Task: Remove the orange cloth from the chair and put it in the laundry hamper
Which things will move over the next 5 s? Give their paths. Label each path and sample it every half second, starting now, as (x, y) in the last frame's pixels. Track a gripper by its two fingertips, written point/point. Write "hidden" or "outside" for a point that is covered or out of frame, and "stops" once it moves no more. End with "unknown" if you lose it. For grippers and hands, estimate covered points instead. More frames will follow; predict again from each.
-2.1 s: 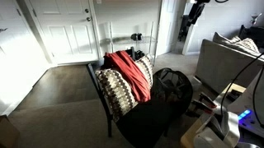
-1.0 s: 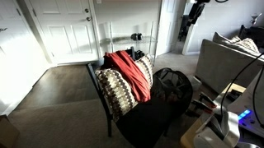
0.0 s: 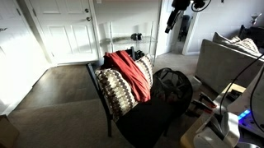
gripper: (171, 29)/(167, 33) (158, 36)/(155, 41) (159, 36)/(156, 41) (158, 37)/(155, 41) (145, 45)/(141, 53) (136, 50)/(129, 56) (129, 50)/(121, 56) (127, 52)/(120, 57) (128, 55)/(120, 60) (127, 57)/(120, 61) (124, 59)/(121, 61)

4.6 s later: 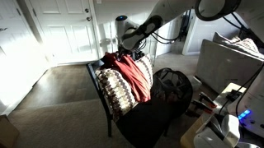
orange cloth: (130, 75) (130, 75) (130, 74) (127, 69) (128, 63) (134, 58) (145, 55) (156, 53) (163, 56) (173, 56) (172, 57)
gripper: (126, 57)/(120, 61) (124, 59)/(122, 61) (123, 59)/(123, 59) (121, 49)/(121, 50) (124, 40)/(124, 40) (132, 35)/(132, 35) (148, 28)/(148, 28) (157, 29)/(157, 29) (169, 33)/(168, 33) (174, 33)/(174, 33) (176, 34)/(175, 34)

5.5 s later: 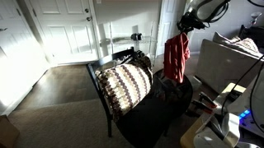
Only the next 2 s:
orange cloth: (176, 57) (175, 58) (174, 58) (173, 65) (169, 82)

